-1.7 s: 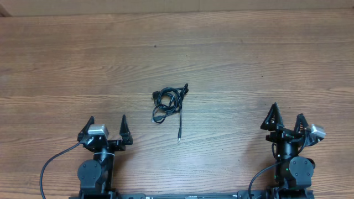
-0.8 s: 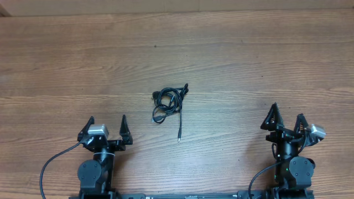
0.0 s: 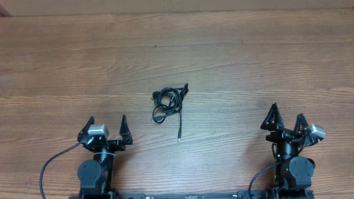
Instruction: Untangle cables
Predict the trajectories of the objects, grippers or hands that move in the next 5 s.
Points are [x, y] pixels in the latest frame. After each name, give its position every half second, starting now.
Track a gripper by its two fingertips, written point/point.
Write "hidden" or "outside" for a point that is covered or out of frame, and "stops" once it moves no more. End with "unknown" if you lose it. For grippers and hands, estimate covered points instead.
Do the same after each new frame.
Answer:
robot's left gripper: [95, 117]/[124, 116] [95, 117]/[124, 116] [94, 117]/[124, 116] [95, 117]/[124, 116] [95, 119]/[124, 118] [95, 122]/[124, 121] [95, 124]/[125, 123] [98, 120]/[127, 120] [102, 118]/[130, 118] [104, 118]/[131, 118] [108, 117]/[135, 117]

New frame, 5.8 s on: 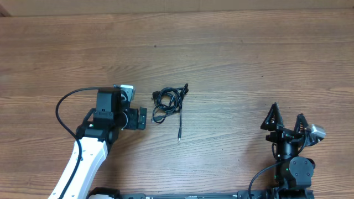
robot's left gripper: [119, 109]/[145, 113] [119, 105]/[145, 104] [119, 97]/[145, 95] [119, 99]/[145, 98] [119, 99]/[145, 98] [119, 99]/[145, 98] [119, 100]/[145, 98] [125, 100]/[151, 102] [132, 93]/[157, 95] [143, 97]/[167, 102] [152, 99]/[167, 101]

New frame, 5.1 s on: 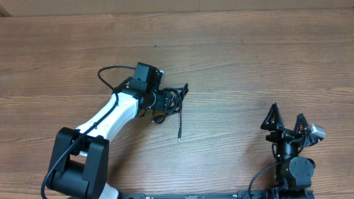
tangled black cable bundle: [170, 103] [170, 103] [170, 103] [170, 103] [171, 103] [171, 104] [170, 105] [168, 104] [167, 106] [165, 108] [164, 109]
robot's left gripper: [152, 98]/[168, 101] [151, 104]/[166, 103] [155, 102]/[169, 101] [156, 106]/[171, 104] [162, 103]/[166, 103] [164, 103]/[164, 103] [162, 102]/[163, 102] [160, 98]/[161, 98] [159, 95]/[159, 95] [157, 101]/[157, 101] [156, 103]/[157, 104]

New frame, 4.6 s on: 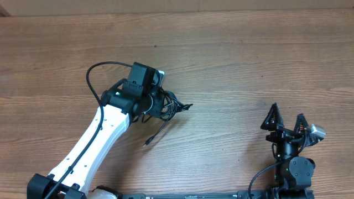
tangled black cable bundle: [165, 108] [164, 109] [165, 110] [168, 107] [169, 111] [172, 115] [174, 111] [175, 110] [175, 114] [176, 118] [176, 121]
robot's left gripper: [156, 102]/[157, 102] [156, 103]/[157, 104] [157, 103]/[158, 103] [160, 100]/[161, 100] [163, 103]/[164, 104] [164, 109]/[165, 109] [167, 101]/[168, 101] [167, 103]/[167, 103] [167, 112]/[168, 113] [171, 114]/[171, 114] [170, 115]/[171, 115]
robot's right gripper: [275, 106]/[299, 115] [275, 106]/[299, 115] [275, 106]/[299, 115] [275, 106]/[299, 115] [275, 106]/[299, 115] [277, 105]/[301, 113] [266, 106]/[291, 107] [254, 100]/[279, 101] [226, 98]/[241, 95] [207, 113]/[215, 105] [193, 120]/[203, 112]

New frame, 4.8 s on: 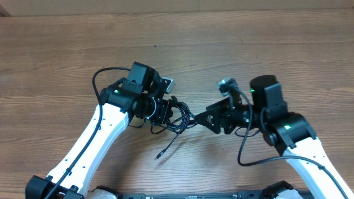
tangled black cable bundle: [176, 120] [175, 122] [176, 122] [178, 118] [178, 110] [168, 89] [170, 102] [173, 109] [178, 107] [179, 104] [177, 101]
robot's left gripper: [171, 114]/[171, 114] [170, 117]/[170, 117] [170, 117]/[170, 117] [171, 112]/[172, 112] [174, 103]/[174, 103] [155, 86]/[155, 85] [155, 100]/[155, 100] [162, 103]/[162, 103] [170, 99]/[170, 100] [172, 97]/[172, 97] [169, 92]/[169, 93]
robot's right gripper: [197, 118]/[206, 110] [189, 124]/[198, 116] [192, 121]/[192, 121] [196, 129]/[196, 129] [198, 133]/[199, 133] [199, 133]/[199, 133] [191, 125]/[195, 121] [190, 120]/[202, 111] stops

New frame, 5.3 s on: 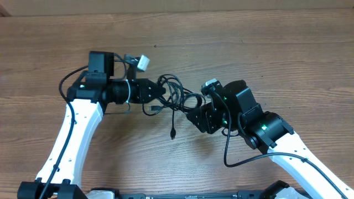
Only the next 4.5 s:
tangled black cable bundle: [174, 99] [163, 92] [164, 91] [166, 91] [168, 91] [173, 91] [182, 92] [178, 92] [173, 93] [171, 94]
robot's left gripper: [163, 90]/[163, 90] [151, 85]/[152, 85] [155, 86]/[155, 85] [157, 86]/[157, 85] [157, 86]/[157, 85] [153, 91]/[158, 83] [146, 90]/[159, 82] [147, 87]/[160, 93] [154, 69]/[162, 89] [174, 75]/[176, 95]
robot's right gripper: [189, 116]/[201, 109] [194, 104]/[210, 106] [189, 99]/[202, 103] [189, 90]/[196, 95] [192, 92]/[193, 92] [194, 91]/[194, 91] [197, 89]/[197, 89] [190, 87]/[190, 87] [186, 89]/[186, 89] [185, 90]/[185, 90]

